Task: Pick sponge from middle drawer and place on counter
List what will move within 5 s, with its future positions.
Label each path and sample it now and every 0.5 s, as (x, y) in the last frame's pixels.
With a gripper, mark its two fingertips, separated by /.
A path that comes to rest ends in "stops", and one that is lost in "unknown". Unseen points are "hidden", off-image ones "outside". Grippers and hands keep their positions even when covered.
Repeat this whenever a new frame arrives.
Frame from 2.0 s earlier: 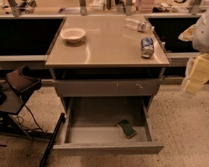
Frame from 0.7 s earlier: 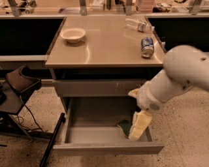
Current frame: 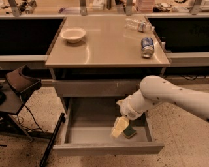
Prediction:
robot gripper with yellow fingers: (113, 136)/(118, 103) (113, 130)/(124, 104) (112, 128)/(126, 104) (114, 126)/(131, 101) (122, 124)/(139, 97) (119, 127)/(135, 100) (114, 131)/(129, 108) (111, 130)/(127, 110) (112, 126)/(130, 110) (114, 128)/(131, 112) (118, 134)/(133, 118)

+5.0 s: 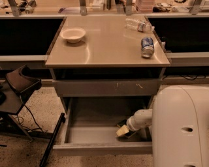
green and yellow sponge: (126, 129) (126, 129) (126, 129) (126, 129) (126, 129) (129, 126) (130, 124) (134, 109) (140, 91) (147, 78) (147, 76)
robot gripper with yellow fingers: (118, 134)/(133, 118) (117, 136)/(133, 120) (117, 137)/(133, 120) (118, 136)/(132, 121) (120, 132)/(131, 123) (125, 129)/(131, 123) (126, 127)/(132, 121) (130, 112)/(137, 106) (136, 94)/(142, 88) (141, 80)/(147, 74) (141, 78)/(148, 72)

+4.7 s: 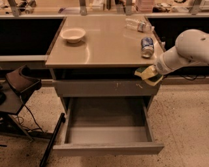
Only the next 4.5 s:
green and yellow sponge: (149, 76) (146, 76) (144, 74) (138, 65) (125, 47) (107, 43) (102, 44) (101, 46) stops
robot gripper with yellow fingers: (143, 78)/(149, 71) (140, 78)/(147, 72) (138, 77)/(145, 70) (133, 70)/(139, 62) (121, 51)/(126, 44) (102, 46)/(107, 39) (97, 47)/(102, 41) (96, 50)/(101, 43) stops

